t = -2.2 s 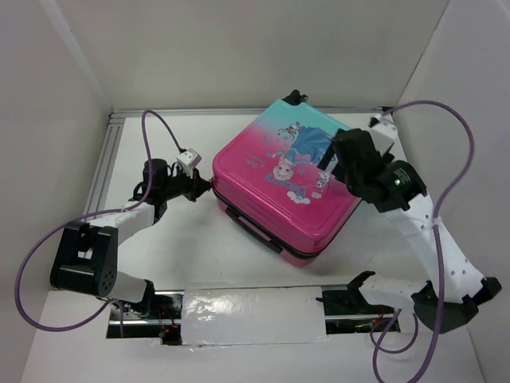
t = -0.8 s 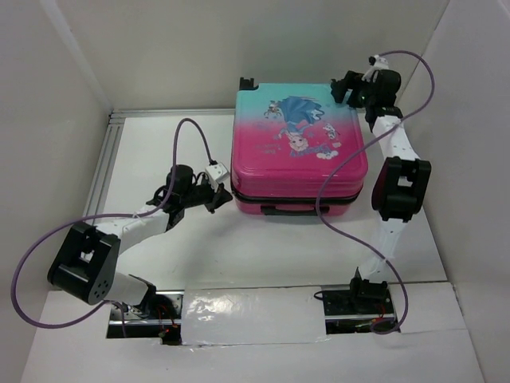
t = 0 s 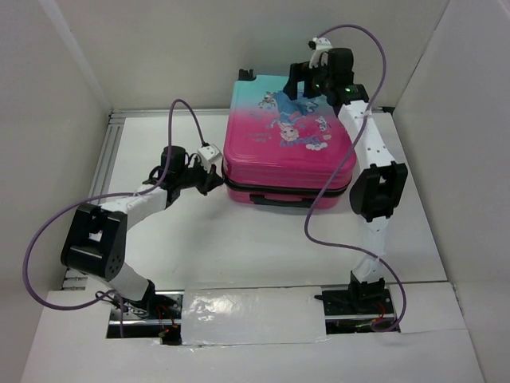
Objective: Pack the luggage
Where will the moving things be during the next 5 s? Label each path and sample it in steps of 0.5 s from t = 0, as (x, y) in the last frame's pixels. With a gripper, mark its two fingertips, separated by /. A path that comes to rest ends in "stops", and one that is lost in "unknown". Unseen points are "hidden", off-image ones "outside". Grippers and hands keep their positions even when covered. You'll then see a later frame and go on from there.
pink and teal suitcase: (288, 142) (299, 144) (301, 147) (296, 148) (296, 148) (296, 148) (296, 148) (303, 151) (317, 161) (311, 168) (308, 168)
robot's left gripper: (224, 181)/(224, 181) (240, 197)/(240, 197) (238, 200)/(238, 200) (221, 183)/(221, 183) (223, 174)/(223, 175) (180, 147)/(200, 150) (207, 137)/(224, 133) (220, 165)/(237, 168) (269, 197)/(282, 211) (275, 215)/(285, 233) (238, 203)/(254, 221)
robot's right gripper: (283, 90)/(305, 85) (211, 117)/(233, 102) (213, 130)/(226, 116) (215, 126)/(227, 113) (233, 109)/(254, 98) (317, 102)/(343, 106) (360, 114)/(384, 125) (352, 89)/(373, 98) (311, 86)/(330, 84) (260, 101)/(274, 91) (218, 142)/(231, 132)

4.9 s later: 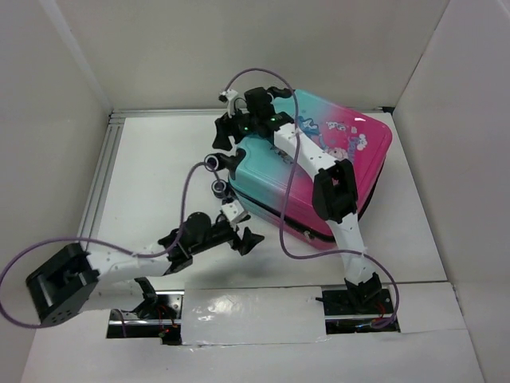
pink and teal suitcase: (307, 168) (313, 169) (313, 169) (313, 169) (314, 167) (303, 158) (298, 155) stops
robot's left gripper: (251, 216)/(264, 235) (187, 138)/(213, 144) (206, 125)/(225, 127) (226, 139)/(244, 144) (227, 143)/(246, 152) (223, 158)/(240, 167) (190, 185)/(202, 191) (213, 181)/(218, 192) (237, 181)/(239, 191) (242, 198)/(244, 202) (236, 193)/(240, 201)
robot's right gripper: (214, 146)/(225, 135) (255, 86)/(279, 75) (349, 145)/(376, 159) (406, 164)/(428, 187) (399, 159)/(417, 179) (364, 108)/(383, 124) (327, 100)/(351, 106) (283, 115)/(305, 103) (278, 138)/(298, 122) (277, 138)/(297, 121) (275, 143)/(294, 126)

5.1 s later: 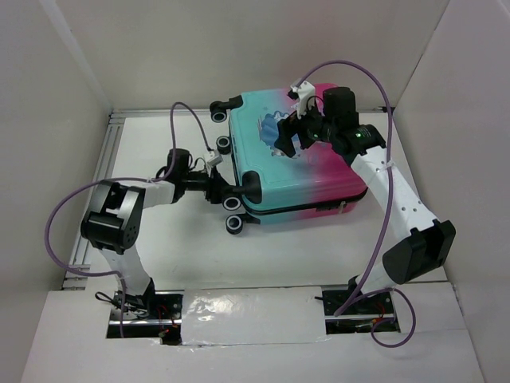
pink and teal suitcase: (299, 155) (299, 155) (299, 155) (299, 155) (298, 155) (292, 154) (283, 151) (273, 146) (263, 141) (274, 140) (298, 148)
robot's left gripper: (233, 189)/(236, 198) (235, 186)/(238, 195) (241, 191)/(241, 191) (239, 192)/(239, 192) (235, 194)/(235, 194) (238, 207)/(238, 207) (223, 204)/(223, 204) (218, 198)/(218, 198) (222, 188)/(222, 188) (250, 194)/(250, 194) (275, 211)/(275, 211)
robot's right gripper: (275, 144)/(294, 127) (273, 145)/(292, 128) (268, 150)/(286, 133) (264, 179)/(267, 175) (260, 218)/(262, 216) (236, 211)/(236, 211) (218, 197)/(218, 197) (196, 176)/(196, 176) (173, 154)/(173, 154) (183, 147)/(183, 147) (197, 140)/(197, 140)

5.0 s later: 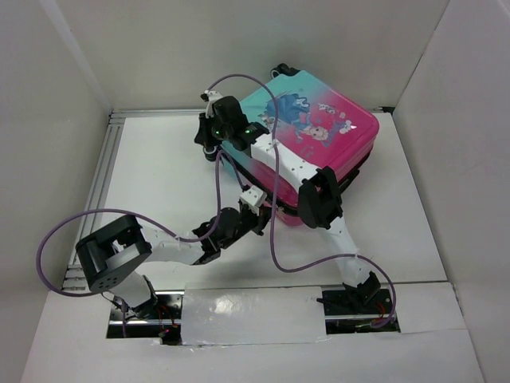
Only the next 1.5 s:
pink and teal suitcase: (298, 148) (321, 151) stops
robot's left gripper: (275, 211)/(275, 211) (260, 203)/(280, 216) (228, 173)/(250, 182) (204, 190)/(224, 198)
robot's right gripper: (198, 140)/(198, 140) (218, 131)/(228, 129) (245, 86)/(272, 78) (297, 160)/(325, 158)

